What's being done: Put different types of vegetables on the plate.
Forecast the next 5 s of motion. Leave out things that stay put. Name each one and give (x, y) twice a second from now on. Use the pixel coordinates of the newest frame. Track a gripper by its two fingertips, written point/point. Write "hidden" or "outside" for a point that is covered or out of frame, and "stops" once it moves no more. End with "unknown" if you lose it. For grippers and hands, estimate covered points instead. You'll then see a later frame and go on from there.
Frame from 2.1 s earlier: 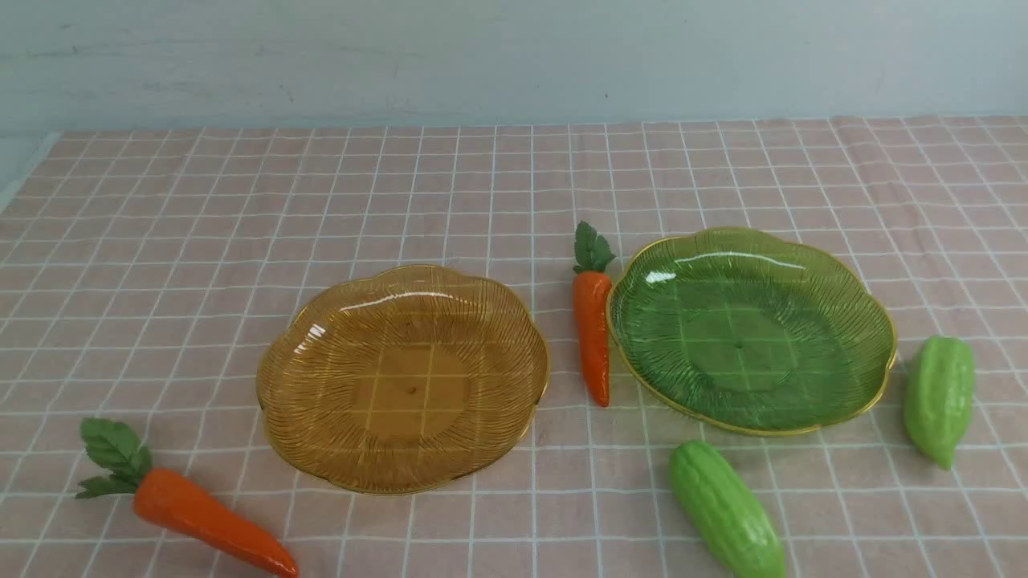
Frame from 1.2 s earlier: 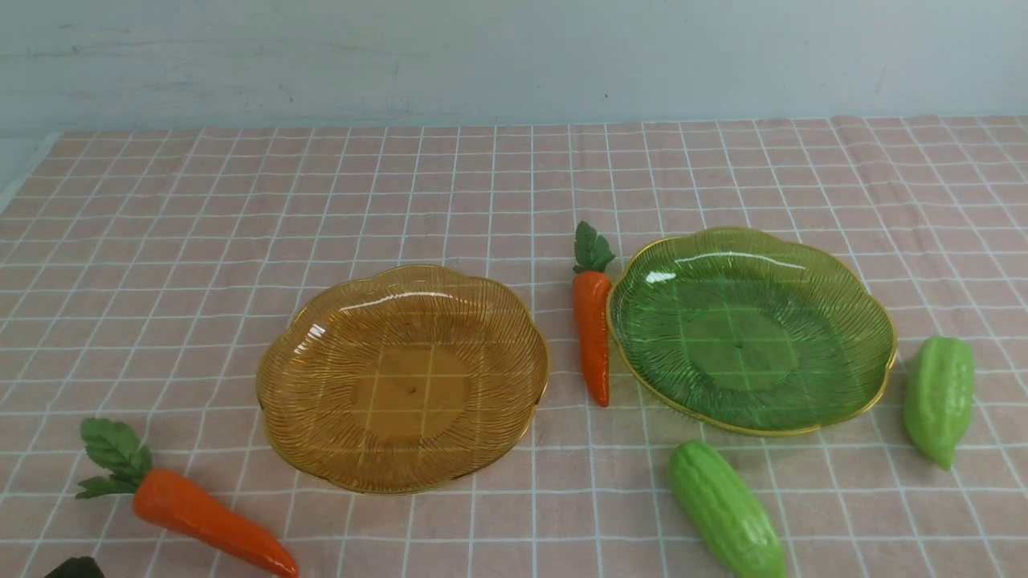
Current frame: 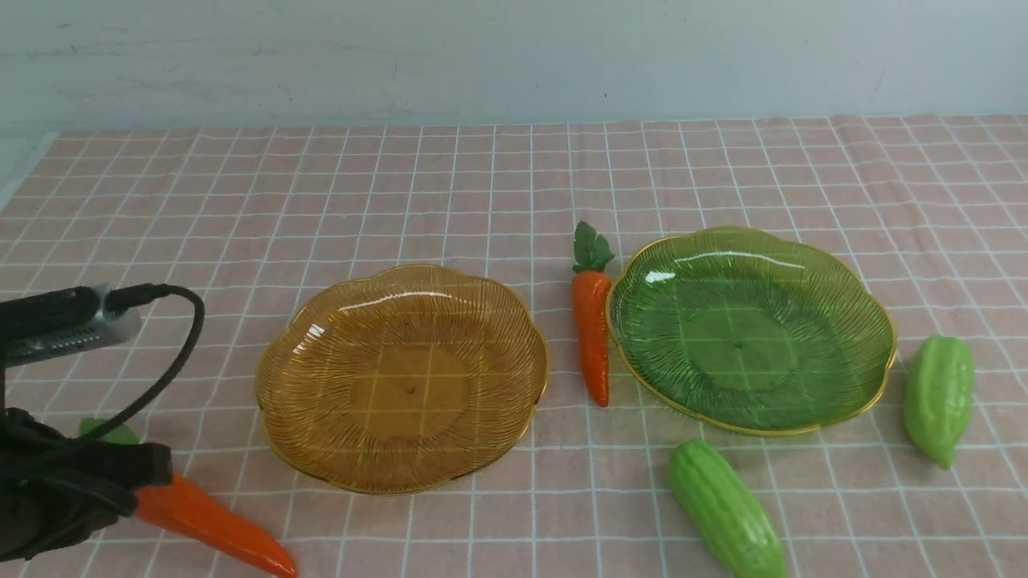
orange carrot with green leaves: (183, 503) (183, 503) (183, 503) (168, 439) (239, 364) (380, 336) (410, 375) stops
green ridged gourd: (726, 512) (726, 512) (726, 512) (726, 512) (726, 512) (726, 512) (727, 513) (766, 436) (803, 313) (743, 303) (694, 299)
robot's left gripper: (120, 513)/(120, 513) (165, 486)/(193, 472) (163, 540)/(232, 500) (149, 532)/(183, 519) (247, 346)/(279, 340) (363, 332)/(408, 334) (386, 317)/(429, 316) (516, 323)/(516, 323) (590, 243)/(603, 245) (580, 245)/(630, 257) (570, 275)/(621, 286)
robot's right gripper: outside outside outside outside (1008, 471)/(1008, 471) (831, 510)/(841, 507) (704, 528)/(774, 501) (744, 471)/(799, 453) (780, 284)/(835, 286) (735, 278)/(798, 278) (746, 282)/(812, 276)

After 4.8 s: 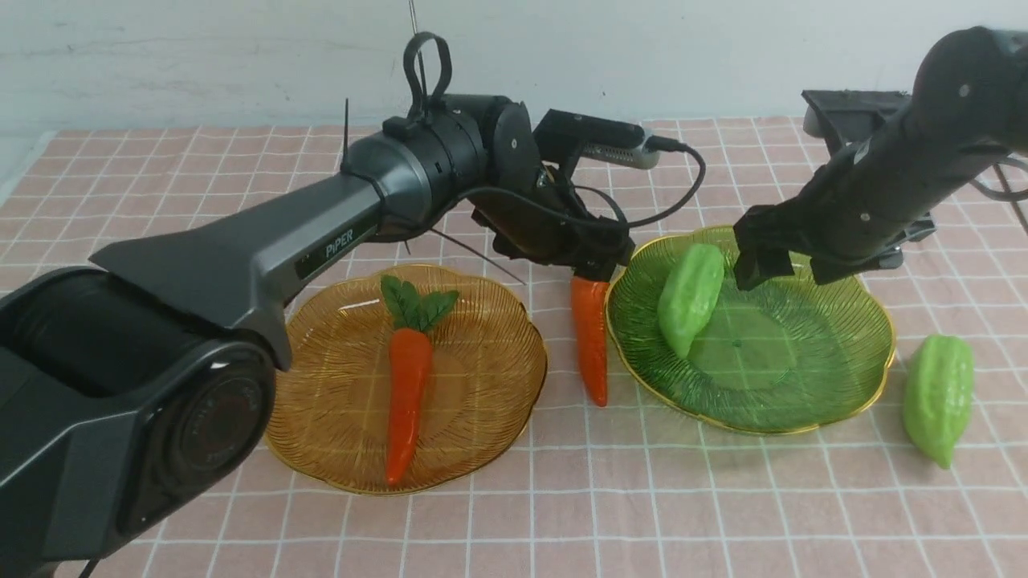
orange carrot with green leaves: (593, 311) (593, 311) (580, 320) (508, 189) (284, 265) (322, 338) (353, 397) (364, 393) stops
green ridged gourd: (940, 398) (940, 398) (940, 398) (940, 398) (940, 398) (944, 399) (958, 401) (888, 340) (795, 301) (766, 306) (767, 307)
robot's left gripper: (573, 260)/(625, 273) (570, 280)/(621, 290) (584, 300)/(612, 304) (551, 174)/(579, 178) (314, 227)/(344, 230) (333, 304)/(361, 306) (325, 309)/(384, 314) (256, 252)/(256, 252) (82, 485)/(82, 485) outside outside
robot's right gripper: (739, 279)/(805, 276) (747, 282)/(813, 276) (756, 292)/(822, 283) (830, 305)/(903, 294) (965, 286)/outside (925, 354)/(999, 363) (914, 388)/(974, 396) (817, 241)/(867, 257) (801, 292)/(868, 308) outside outside

